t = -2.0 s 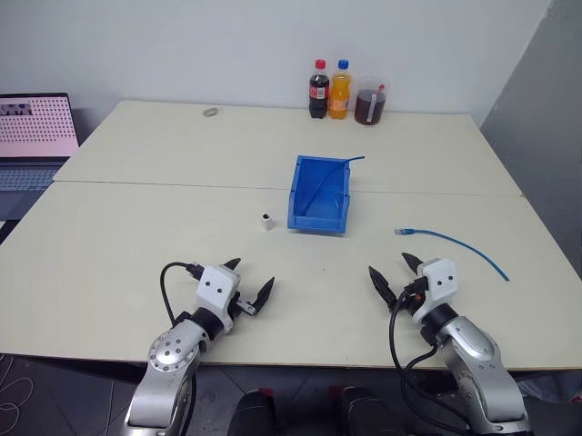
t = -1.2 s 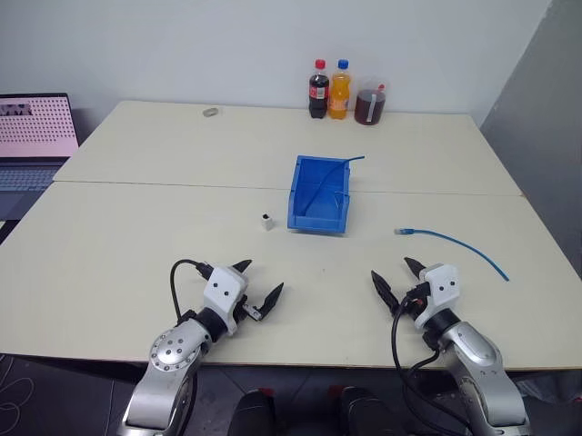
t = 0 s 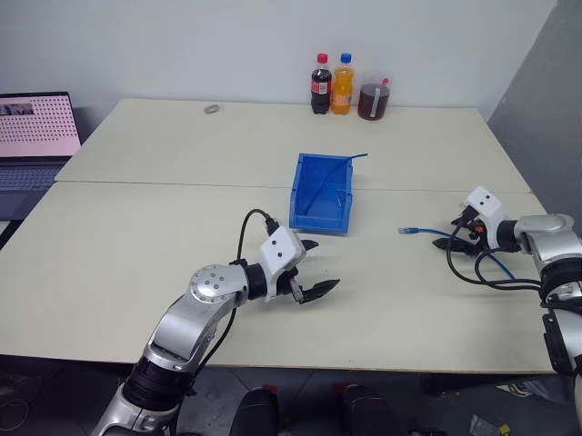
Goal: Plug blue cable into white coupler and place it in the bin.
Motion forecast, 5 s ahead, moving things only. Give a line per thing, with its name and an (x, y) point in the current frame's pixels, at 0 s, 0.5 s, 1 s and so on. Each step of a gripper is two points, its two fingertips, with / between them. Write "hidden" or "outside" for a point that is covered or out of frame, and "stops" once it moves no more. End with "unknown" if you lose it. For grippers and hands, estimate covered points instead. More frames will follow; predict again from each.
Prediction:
blue ethernet cable: (461, 241) (459, 247) (441, 251) (399, 258) (357, 264) (351, 266) (346, 265) (351, 267) (376, 258) (392, 255) (394, 254)
left gripper: (319, 244)/(340, 280) (317, 249)/(336, 286) (295, 260)/(315, 297) (270, 266)/(290, 301) (245, 271)/(265, 304) (265, 261)/(282, 290) (285, 256)/(294, 279) (295, 271)/(296, 277) (307, 268)/(309, 274) (314, 266)/(316, 273) (315, 266)/(317, 273)
right gripper: (432, 243)/(451, 223) (436, 240)/(445, 231) (421, 244)/(425, 237) (379, 256)/(382, 244) (338, 268)/(339, 250) (332, 300)/(339, 266) (338, 312)/(356, 284) (342, 306)/(362, 279) (337, 318)/(354, 290) (329, 284)/(346, 266) (321, 267)/(332, 255)

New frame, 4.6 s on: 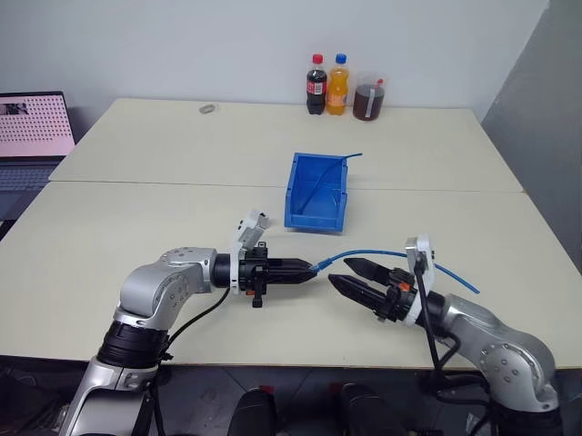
left gripper: (315, 266)/(317, 273) (315, 266)/(317, 273) (313, 265)/(316, 273) (309, 260)/(315, 277) (289, 251)/(301, 277) (250, 235)/(270, 262) (237, 220)/(260, 242) (249, 215)/(270, 238) (254, 209)/(273, 230) (267, 209)/(278, 223) (265, 226)/(271, 236)
right gripper: (327, 275)/(344, 260) (319, 265)/(329, 253) (322, 263)/(326, 258) (320, 267)/(323, 261) (320, 266)/(324, 261) (325, 261)/(329, 256) (329, 259)/(332, 253) (329, 258)/(333, 252) (328, 257)/(331, 251) (326, 257)/(330, 252) (329, 262)/(333, 257)

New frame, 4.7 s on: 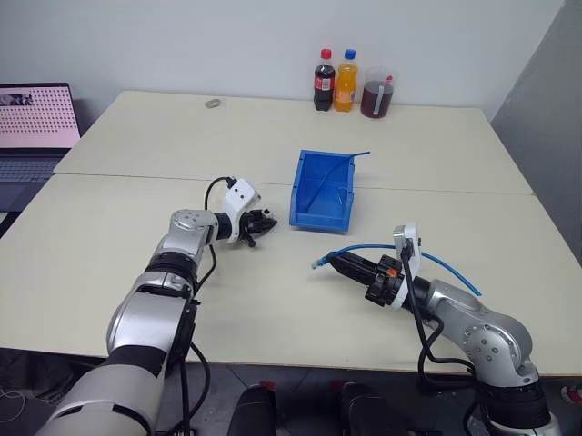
blue ethernet cable: (397, 247) (405, 253) (418, 261) (417, 266) (379, 243) (370, 238) (363, 238) (359, 238) (346, 231) (340, 229) (345, 232)
white coupler: (268, 218) (257, 240) (267, 271) (286, 282) stops
left gripper: (271, 213)/(277, 222) (260, 235)/(267, 246) (270, 264)/(276, 280) (289, 277)/(295, 294) (291, 278)/(296, 295) (290, 278)/(296, 296) (290, 278)/(296, 296) (290, 278)/(296, 296) (289, 278)/(295, 296) (287, 277)/(293, 297) (282, 276)/(288, 298)
right gripper: (326, 258)/(330, 253) (331, 265)/(335, 259) (338, 276)/(342, 270) (337, 284)/(341, 278) (303, 273)/(306, 265) (298, 272)/(300, 264) (293, 274)/(296, 266) (291, 276)/(294, 268) stops

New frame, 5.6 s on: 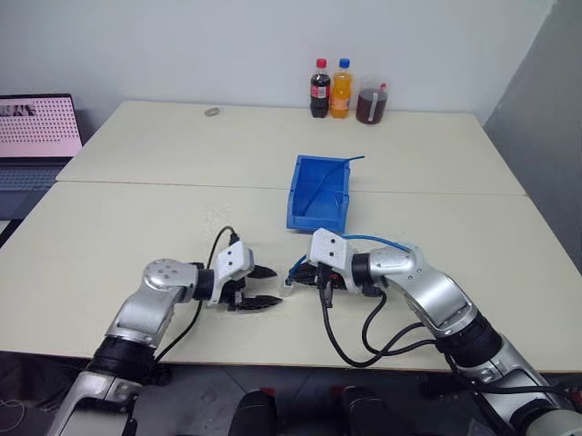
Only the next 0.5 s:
blue ethernet cable: (351, 237) (389, 153)
white coupler: (286, 288) (313, 199)
left gripper: (277, 273)/(283, 300) (266, 224)/(283, 258)
right gripper: (290, 276)/(293, 269) (320, 185)/(324, 179)

